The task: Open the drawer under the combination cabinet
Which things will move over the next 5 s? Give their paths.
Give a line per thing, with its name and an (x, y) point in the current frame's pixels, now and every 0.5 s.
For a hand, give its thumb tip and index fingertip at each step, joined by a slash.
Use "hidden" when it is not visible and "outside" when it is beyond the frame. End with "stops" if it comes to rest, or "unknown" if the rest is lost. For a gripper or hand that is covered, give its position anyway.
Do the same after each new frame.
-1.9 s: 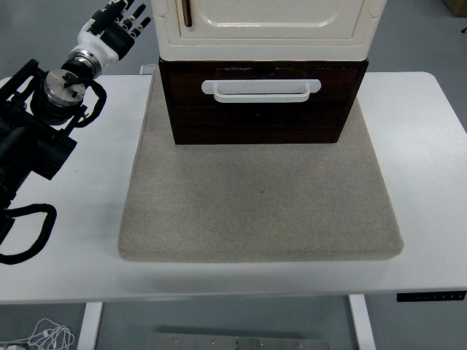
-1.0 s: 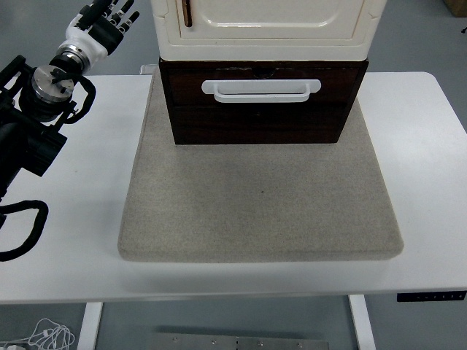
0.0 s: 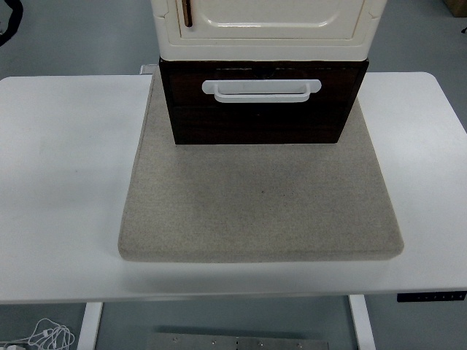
black and white robot hand: outside outside outside outside (328, 60)/(365, 0) (271, 108)/(316, 47) (250, 120)/(287, 66) (255, 125)/(285, 75) (249, 125)/(278, 76) (251, 131)/(282, 85) (255, 131)/(286, 86)

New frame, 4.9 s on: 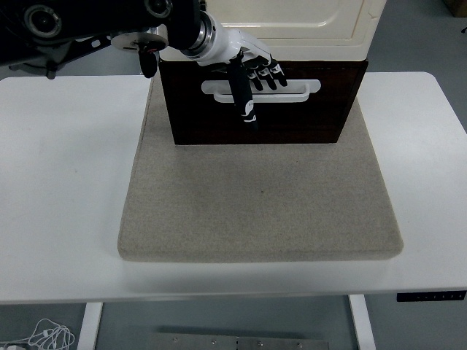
dark wooden drawer with white handle: (263, 87) (263, 87) (263, 87) (263, 87) (263, 87) (263, 88) (263, 91) (264, 95) (265, 98) (266, 102) (266, 104)
black and white robot hand: (255, 131)/(285, 85) (257, 134)/(287, 89) (260, 136)/(289, 91) (262, 135)/(291, 91) (263, 136)/(291, 92) (263, 138)/(292, 94) (263, 143)/(295, 99) (265, 149)/(299, 106) (264, 155)/(302, 113) (266, 159)/(308, 119) (268, 164)/(313, 125)

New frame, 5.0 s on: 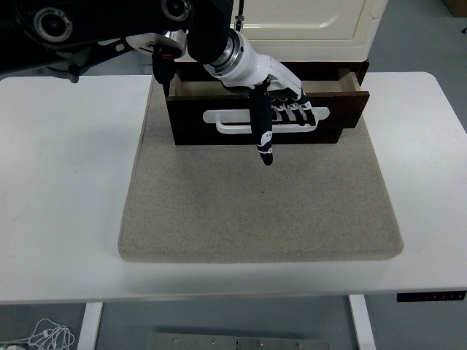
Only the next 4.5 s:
black and white robot hand: (268, 164)/(313, 125) (267, 168)/(316, 130) (285, 148)/(336, 106) (285, 143)/(336, 99) (320, 106)/(376, 51) outside outside outside outside (76, 0)/(90, 0)

